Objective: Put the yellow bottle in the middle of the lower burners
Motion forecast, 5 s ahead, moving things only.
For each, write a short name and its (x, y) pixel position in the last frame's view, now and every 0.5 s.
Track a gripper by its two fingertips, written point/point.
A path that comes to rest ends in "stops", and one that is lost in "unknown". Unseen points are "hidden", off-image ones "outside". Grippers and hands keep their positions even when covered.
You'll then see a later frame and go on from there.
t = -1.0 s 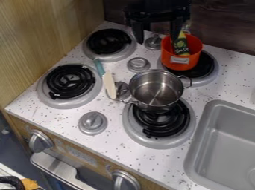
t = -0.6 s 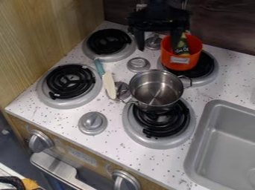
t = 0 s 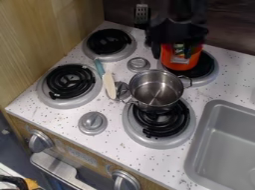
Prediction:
yellow olive oil bottle: (179, 41) (179, 41) (179, 41) (179, 41) (179, 41) (179, 42) (179, 42) (181, 41) (181, 39) (179, 32) (175, 34)
black robot gripper: (157, 59)/(187, 58) (165, 42)/(195, 44) (168, 40)/(197, 43) (166, 41)/(194, 44) (166, 45)/(194, 47) (167, 52)/(193, 53) (170, 54)/(192, 54) (175, 54)/(192, 53) (174, 52)/(192, 51) (170, 44)/(191, 42) (167, 47)/(189, 43)

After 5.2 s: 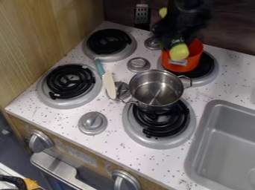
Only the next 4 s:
yellow olive oil bottle: (173, 36) (166, 30) (143, 40) (121, 45) (102, 58) (94, 74) (91, 85) (93, 92) (99, 99)
black robot gripper: (166, 50)/(188, 44) (158, 46)/(183, 39) (138, 56)/(161, 46) (119, 62)/(138, 49) (102, 77)/(120, 62) (95, 92)/(112, 77) (92, 103)/(109, 88) (93, 107)/(110, 92) (93, 109)/(112, 94)

